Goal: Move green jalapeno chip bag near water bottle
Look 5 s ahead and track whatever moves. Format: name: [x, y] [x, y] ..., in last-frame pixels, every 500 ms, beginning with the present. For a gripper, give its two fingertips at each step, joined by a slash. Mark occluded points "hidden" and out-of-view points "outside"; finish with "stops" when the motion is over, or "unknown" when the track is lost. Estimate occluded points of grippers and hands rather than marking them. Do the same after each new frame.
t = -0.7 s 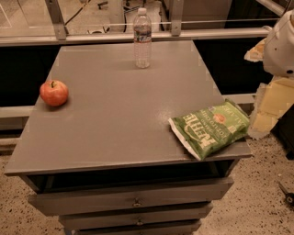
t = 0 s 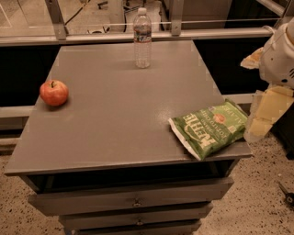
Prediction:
green jalapeno chip bag: [210, 129] [210, 129] [210, 129] [209, 129] [204, 125] [209, 115] [211, 106] [211, 98] [211, 90] [210, 71] [207, 57]
white robot gripper with yellow fingers: [242, 64]/[248, 140] [238, 77]/[245, 145] [233, 90]/[241, 149] [231, 105]/[236, 147] [229, 115]/[229, 132] [231, 104]/[230, 113] [232, 95]/[230, 102] [231, 88]/[230, 94] [231, 80]/[229, 86] [228, 64]/[226, 69] [223, 51]/[221, 56]

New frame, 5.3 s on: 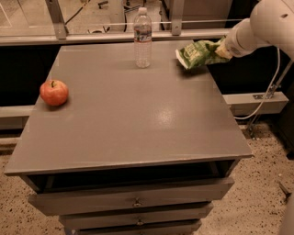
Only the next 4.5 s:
green jalapeno chip bag: [201, 54] [196, 50] [191, 46] [184, 46] [177, 47] [175, 48] [176, 49] stops
white robot gripper with yellow fingers: [216, 48]/[215, 52] [211, 45]/[209, 48] [204, 41]/[203, 45] [197, 41]/[195, 44] [190, 42]/[188, 45] [187, 44]/[185, 48] [188, 41]/[181, 57] [193, 38]/[179, 66] [203, 37]/[183, 68] [237, 24]/[211, 64]

